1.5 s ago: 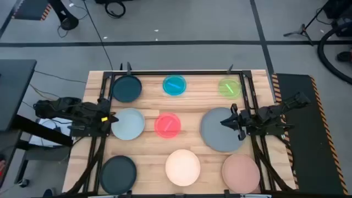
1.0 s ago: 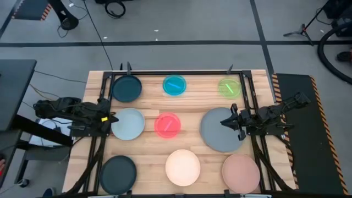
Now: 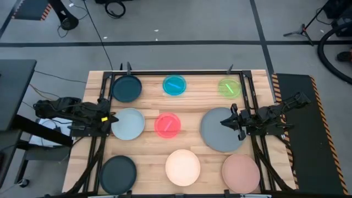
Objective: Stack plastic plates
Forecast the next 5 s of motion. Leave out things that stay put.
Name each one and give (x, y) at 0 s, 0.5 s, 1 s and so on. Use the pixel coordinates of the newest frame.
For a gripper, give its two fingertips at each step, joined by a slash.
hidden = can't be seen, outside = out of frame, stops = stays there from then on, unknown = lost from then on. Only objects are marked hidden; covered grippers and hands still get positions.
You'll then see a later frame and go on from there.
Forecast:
robot's right gripper: (220, 123)/(220, 122) (220, 123)/(220, 122) (220, 123)/(220, 122) (220, 123)/(220, 122) (220, 123)/(220, 122) (220, 123)/(220, 122) (220, 123)/(220, 122) (220, 123)/(220, 122) (221, 121)/(221, 119) (229, 111)/(228, 109) (221, 111)/(221, 110)

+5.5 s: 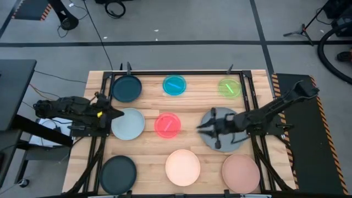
translucent red plate: (167, 125) (167, 125) (167, 125) (167, 125) (170, 118) (170, 109) (173, 90) (174, 82) stops
robot's left gripper: (125, 113)/(125, 113) (129, 107)/(129, 108) (135, 111)/(134, 112) (135, 112)/(135, 112) (135, 112)/(135, 112) (135, 111)/(135, 112) (135, 112)/(135, 112) (134, 111)/(133, 111) (130, 116)/(130, 116) stops
robot's right gripper: (195, 133)/(195, 129) (183, 145)/(181, 137) (180, 136)/(178, 129) (179, 134)/(177, 129) (177, 127)/(177, 127) (172, 113)/(172, 113) (176, 95)/(176, 95) (174, 89)/(174, 89) (173, 94)/(173, 93) (172, 93)/(173, 89) (174, 98)/(174, 93)

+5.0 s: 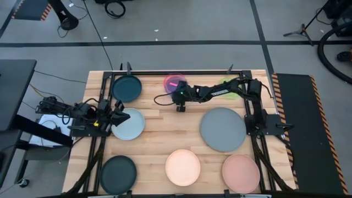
translucent red plate: (175, 84) (177, 84) (177, 84) (177, 84) (177, 84) (177, 84) (177, 84) (182, 86) (208, 87) (234, 88) hidden
translucent blue plate: (177, 86) (177, 85) (177, 85) (177, 85) (177, 85) (177, 85) (177, 85) (182, 86) (208, 87) (234, 89) hidden
robot's right gripper: (174, 98)/(174, 93) (175, 96)/(176, 91) (175, 96)/(176, 91) (179, 96)/(179, 91) (180, 96)/(180, 92) (183, 96)/(183, 92) (182, 95)/(182, 94) (183, 96)/(183, 96) (206, 86)/(206, 86) (226, 93)/(226, 93) (221, 92)/(222, 91)

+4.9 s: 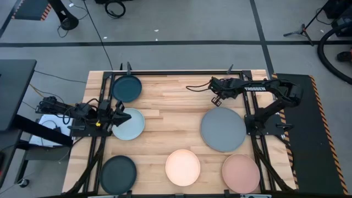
robot's left gripper: (132, 117)/(132, 117) (133, 118)/(133, 119) (133, 115)/(133, 115) (131, 99)/(131, 99) (130, 86)/(130, 87) (135, 80)/(135, 80) (137, 80)/(137, 80) (138, 82)/(142, 86) (142, 80)/(147, 85) stops
robot's right gripper: (222, 92)/(222, 92) (218, 94)/(220, 92) (207, 97)/(209, 94) (186, 99)/(187, 96) (192, 74)/(193, 70) (193, 69)/(195, 66) (193, 74)/(194, 70) (193, 75)/(194, 71) (193, 76)/(194, 73) (194, 77)/(194, 74) (194, 79)/(195, 74)

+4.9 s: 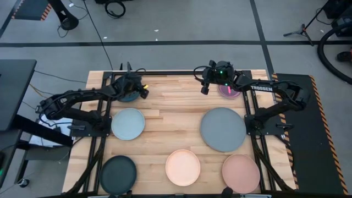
dark teal plate: (127, 89) (127, 89) (127, 89) (127, 89) (127, 88) (127, 87) (127, 87) (128, 94) (128, 107) (125, 115) (124, 120)
robot's left gripper: (139, 80)/(146, 85) (138, 83)/(145, 88) (139, 90)/(145, 94) (135, 93)/(142, 98) (133, 92)/(139, 97) (136, 96)/(141, 102) (136, 97)/(138, 98) (141, 96)/(141, 96) (138, 118)/(138, 118) (136, 135)/(136, 135) (135, 131)/(135, 131)
robot's right gripper: (194, 78)/(196, 73) (191, 84)/(193, 78) (189, 88)/(191, 82) (188, 95)/(189, 89) (186, 101)/(187, 96) (183, 102)/(185, 96) (184, 102)/(186, 96) (184, 102)/(186, 97) (184, 104)/(185, 99) (183, 112)/(184, 106) (184, 121)/(185, 115)

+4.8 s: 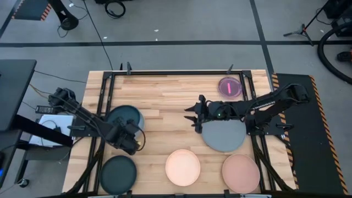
dark teal plate: (124, 120) (125, 120) (126, 120) (127, 121) (127, 122) (127, 123) (128, 124) (128, 124) (129, 124) (135, 136) (129, 152)
light blue plate: (128, 124) (128, 124) (128, 124) (128, 124) (128, 124) (128, 124) (128, 125) (128, 125) (129, 125) (135, 137) (129, 154)
robot's left gripper: (133, 132)/(133, 132) (135, 132)/(135, 132) (137, 133)/(137, 133) (134, 134)/(134, 134) (136, 134)/(136, 135) (136, 138)/(139, 146) (134, 135)/(137, 143) (132, 136)/(135, 143) (134, 138)/(134, 139) (137, 151)/(137, 152) (125, 166)/(125, 167)
robot's right gripper: (183, 117)/(184, 111) (185, 128)/(186, 122) (186, 131)/(186, 126) (186, 132)/(186, 126) (185, 129)/(186, 124) (183, 130)/(184, 124) (185, 131)/(186, 126) (186, 134)/(187, 129) (185, 129)/(186, 124) (186, 120)/(188, 114) (187, 112)/(190, 107)

